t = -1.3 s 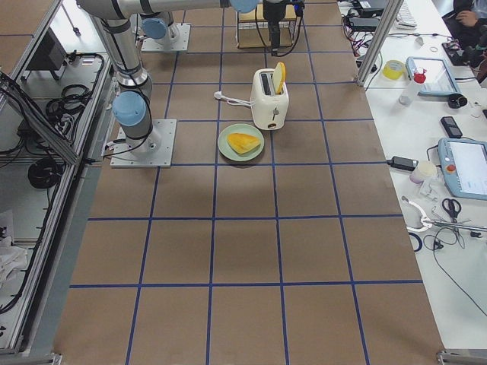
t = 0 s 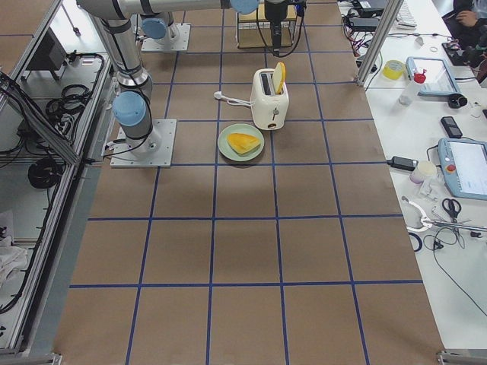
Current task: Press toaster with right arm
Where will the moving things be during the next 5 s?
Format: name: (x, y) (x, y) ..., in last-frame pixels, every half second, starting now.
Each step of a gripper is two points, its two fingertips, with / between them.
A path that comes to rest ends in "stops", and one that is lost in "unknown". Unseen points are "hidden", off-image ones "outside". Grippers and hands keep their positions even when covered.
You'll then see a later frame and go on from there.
black robot gripper: (276, 56)/(276, 55) (278, 74)/(278, 73) (280, 92)/(280, 90) (282, 109)/(282, 107) (279, 116)/(279, 114) (277, 121)/(277, 119) (276, 123)/(276, 122) (276, 126)/(276, 124) (276, 128)/(276, 126) stops

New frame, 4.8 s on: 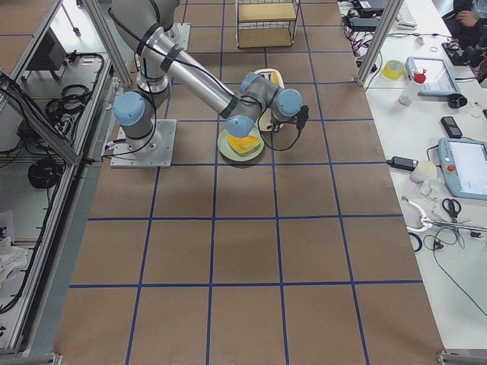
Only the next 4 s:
yellow bread slice: (275, 87) (276, 85) (277, 82) (279, 78) stops
black robot gripper: (276, 131)/(276, 129) (277, 129)/(277, 128) (277, 127)/(277, 125) (277, 113)/(277, 111) (279, 89)/(279, 87) (281, 66)/(281, 64) (278, 61)/(278, 60) (274, 57)/(274, 55) (272, 53)/(272, 52)

